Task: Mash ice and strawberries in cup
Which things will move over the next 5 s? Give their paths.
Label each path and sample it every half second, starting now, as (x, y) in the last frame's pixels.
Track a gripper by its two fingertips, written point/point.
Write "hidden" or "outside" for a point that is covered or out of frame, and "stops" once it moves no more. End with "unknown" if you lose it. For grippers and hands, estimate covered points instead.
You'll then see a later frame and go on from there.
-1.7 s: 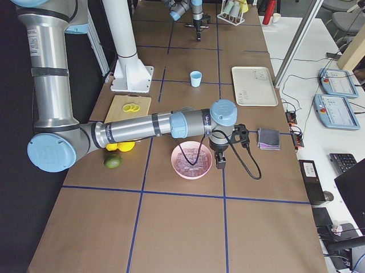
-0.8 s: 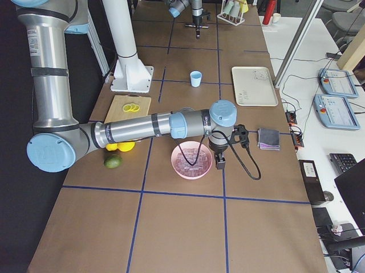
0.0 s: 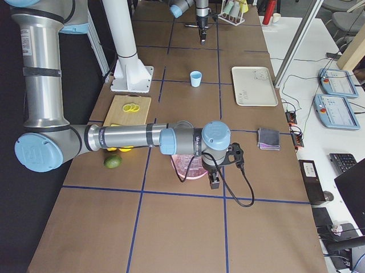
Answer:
small red strawberry: (202, 43) (201, 52) (200, 61) (198, 69) hidden hidden hidden hidden hidden hidden hidden
robot's left gripper: (199, 47)/(200, 48) (195, 62)/(197, 64) (196, 69)/(197, 70) (196, 70)/(198, 72) (196, 68)/(198, 72) (197, 64)/(200, 70) (202, 50)/(203, 56) (205, 30)/(204, 37) (205, 15)/(203, 22) (201, 13)/(199, 19) (201, 18)/(200, 23)
robot's right gripper: (205, 168)/(209, 188) (198, 175)/(202, 196) (198, 175)/(202, 195) (199, 174)/(203, 195) (201, 173)/(204, 194) stops

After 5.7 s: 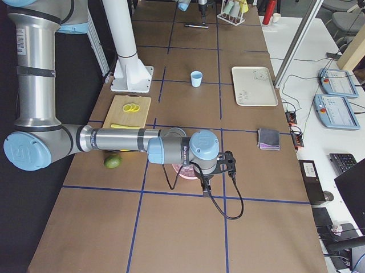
steel muddler with black tip: (197, 26) (197, 26) (197, 26) (198, 26) (202, 23) (205, 20) (210, 21) (214, 25) (215, 28) (214, 31) (209, 35)
robot's left gripper: (203, 22)/(203, 27) (203, 23)/(204, 28) (202, 26)/(202, 31) (201, 27)/(201, 31) (202, 28)/(202, 29) (208, 22)/(207, 23) (218, 18)/(217, 19) (223, 21)/(221, 22) (220, 19)/(218, 20) (218, 23)/(216, 24) (214, 28)/(212, 29)
robot's right gripper: (203, 171)/(206, 192) (203, 171)/(206, 192) (203, 172)/(206, 192) (203, 171)/(206, 192) (203, 171)/(206, 191) (204, 169)/(207, 190) (207, 163)/(211, 184) stops

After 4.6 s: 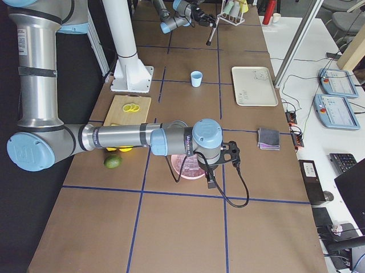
steel muddler with black tip: (213, 32) (208, 36) (204, 40) (204, 47) (204, 53) (204, 59) (205, 61) (204, 63) stops
robot's left gripper: (218, 24)/(215, 26) (213, 29)/(211, 30) (205, 35)/(202, 36) (206, 44)/(203, 45) (208, 49)/(205, 50) (210, 52)/(207, 54) (210, 55)/(207, 56) (209, 57)/(206, 58) stops

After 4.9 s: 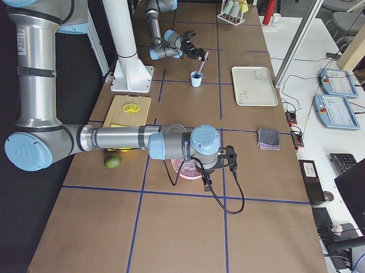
steel muddler with black tip: (202, 66) (204, 58) (209, 50) (218, 42) (215, 32) (210, 24) (204, 22) (202, 21) (201, 20) (201, 21) (200, 24)
robot's left gripper: (207, 59)/(204, 60) (209, 51)/(206, 52) (212, 38)/(209, 39) (226, 38)/(225, 37) (222, 32)/(222, 31) (216, 24)/(217, 24) (209, 23)/(210, 24) (206, 23)/(206, 24) stops

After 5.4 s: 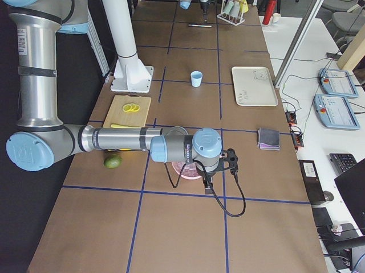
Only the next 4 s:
robot's left gripper: (205, 19)/(204, 24) (206, 8)/(204, 13) outside/(202, 1) outside stops

